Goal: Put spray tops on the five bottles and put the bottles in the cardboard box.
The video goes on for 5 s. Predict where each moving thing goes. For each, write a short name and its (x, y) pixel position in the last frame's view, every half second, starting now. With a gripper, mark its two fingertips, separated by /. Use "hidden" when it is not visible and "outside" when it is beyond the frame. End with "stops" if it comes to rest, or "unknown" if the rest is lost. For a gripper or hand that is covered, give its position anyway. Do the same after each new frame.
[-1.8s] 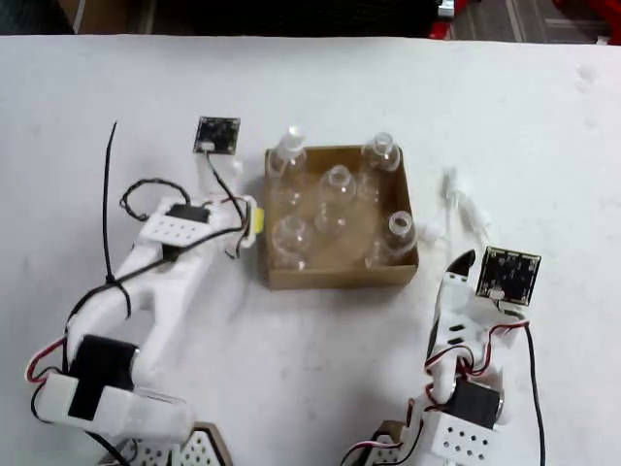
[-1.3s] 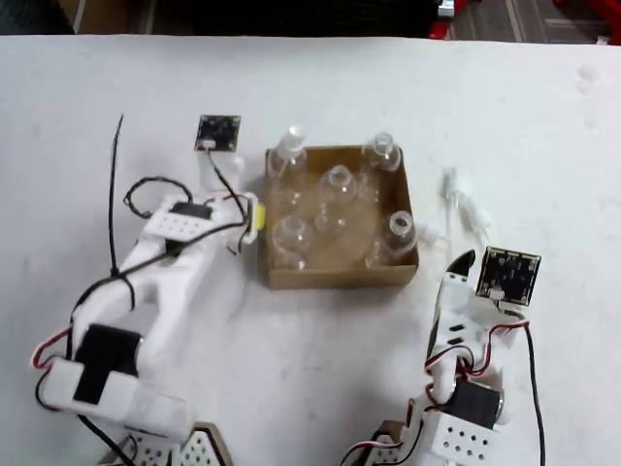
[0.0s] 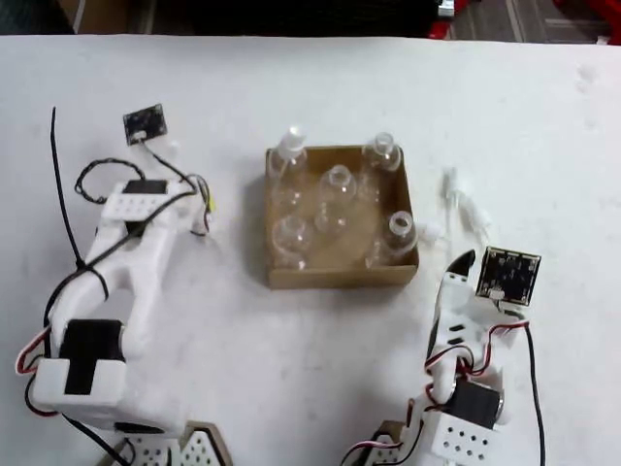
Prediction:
white spray top: hidden (182, 241) (184, 241) (190, 217) (194, 193) (190, 186) (215, 146) (232, 137) (269, 146) (285, 158) (290, 180)
left gripper: (176, 225)/(205, 218) (173, 230)/(199, 224) (174, 230)/(193, 225) (180, 206)/(198, 202) (182, 180)/(202, 175) (168, 162)/(190, 153) (174, 116)/(200, 111) (204, 90)/(232, 92) (253, 107)/(281, 114) (279, 121)/(304, 129) (285, 149)/(307, 155)

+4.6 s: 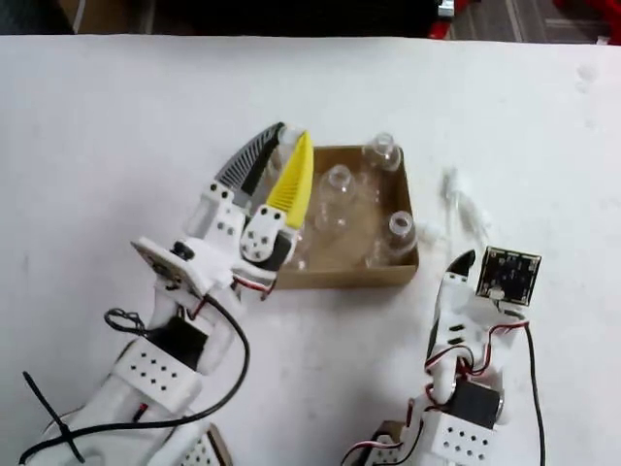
white spray top: (287, 160) (291, 184) (290, 210) (290, 212) (293, 214) (295, 217) stops
left gripper: (282, 122)/(307, 131) (285, 155)/(308, 161) (285, 184)/(307, 190) (286, 185)/(307, 192) (277, 183)/(303, 191) (267, 181)/(299, 189) (244, 186)/(275, 193) (200, 201)/(220, 203) (156, 216)/(165, 214) (163, 229)/(170, 228) (174, 249)/(181, 250)

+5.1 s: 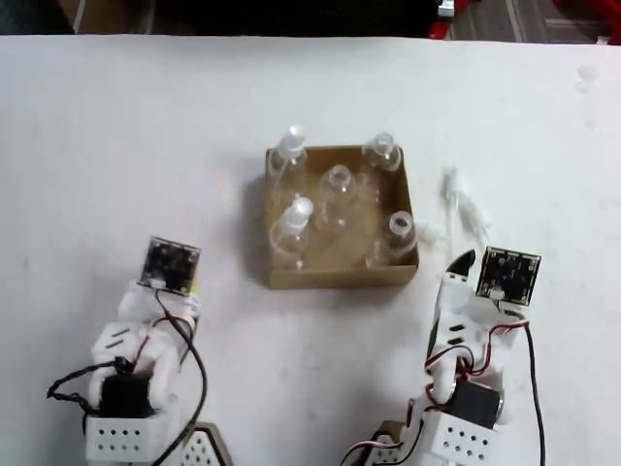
white spray top: (430, 233) (430, 233) (430, 233) (430, 233) (430, 233) (430, 233) (430, 233) (428, 239) (427, 246) stops
right gripper: (474, 250)/(492, 253) (474, 250)/(492, 253) (492, 236)/(507, 240) (497, 212)/(526, 216) (495, 188)/(524, 193) (470, 165)/(496, 169) (448, 169)/(474, 171) (444, 178)/(469, 180) (449, 176)/(473, 178) (448, 174)/(472, 176) (445, 173)/(470, 175)

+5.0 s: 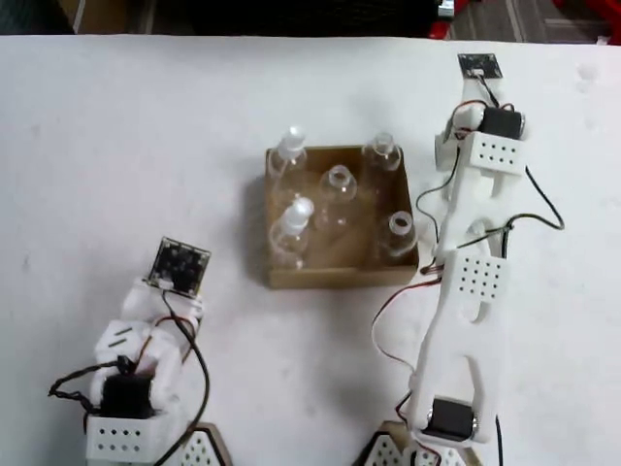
white spray top: hidden hidden hidden hidden hidden hidden hidden (427, 112) (378, 94) (351, 101) (352, 103)
right gripper: (445, 173)/(470, 175) (441, 181)/(464, 182) (444, 182)/(460, 183) (497, 152)/(514, 155) (577, 114)/(596, 120) (572, 123)/(588, 127) (482, 104)/(508, 104) (411, 84)/(441, 80) (365, 64)/(392, 57) (337, 73)/(362, 64) (339, 75)/(363, 66)

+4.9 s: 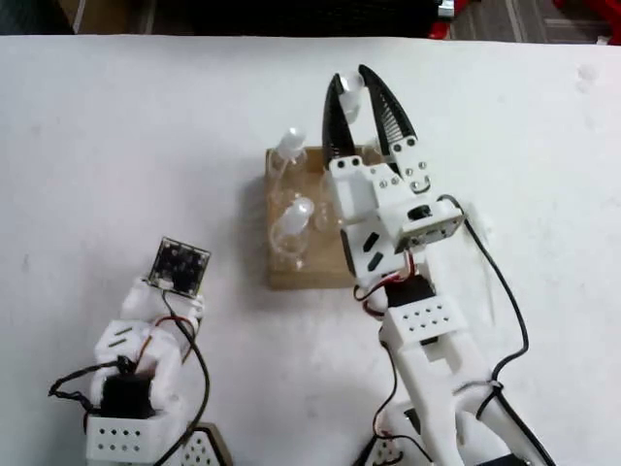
white spray top: (350, 102) (358, 106) (356, 124) (352, 146) (349, 165) (348, 178) (347, 183) stops
clear plastic bottle: (336, 199) (336, 199) (337, 200) (338, 205) (338, 213) (340, 216) stops
right gripper: (337, 74)/(361, 65) (347, 78)/(369, 72) (346, 97)/(366, 92) (341, 117)/(364, 112) (337, 123)/(368, 116) (337, 116)/(369, 108) (423, 116)/(452, 121) (505, 126)/(533, 140) (510, 162)/(539, 174) (467, 201)/(494, 207) (441, 207)/(466, 212)

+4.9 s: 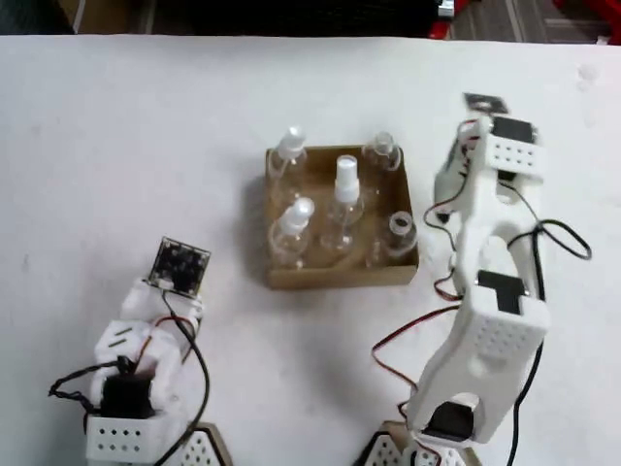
white spray top: (297, 218) (297, 218) (297, 218) (294, 218) (289, 217) (278, 215) (270, 215) stops
white spray top: (346, 184) (346, 184) (346, 184) (344, 184) (339, 183) (328, 181) (320, 180) stops
white spray top: (427, 248) (427, 248) (427, 248) (426, 248) (425, 248) (420, 246) (418, 244) hidden hidden (460, 142) (431, 89)
cardboard box: (341, 217) (341, 217) (341, 217) (338, 217) (334, 217) (324, 215) (316, 215) stops
clear bottle with spray top: (288, 169) (288, 169) (288, 169) (286, 169) (282, 168) (271, 167) (263, 166) stops
clear plastic bottle: (290, 243) (290, 243) (290, 243) (288, 242) (283, 242) (273, 241) (265, 240) stops
clear plastic bottle: (342, 218) (342, 218) (342, 218) (340, 218) (336, 218) (326, 216) (318, 216) stops
clear plastic bottle: (378, 167) (378, 167) (378, 167) (376, 166) (372, 165) (361, 164) (353, 162) stops
clear plastic bottle: (393, 241) (393, 241) (392, 241) (390, 240) (386, 239) (376, 237) (369, 236) stops
right gripper: (442, 206)/(468, 211) (435, 213)/(460, 217) (428, 220)/(452, 223) (422, 225)/(446, 226) (418, 227)/(441, 228) (411, 227)/(433, 227) (407, 227)/(426, 227) (415, 230)/(431, 230) (423, 214)/(440, 214) (439, 168)/(462, 166) (415, 83)/(446, 79)

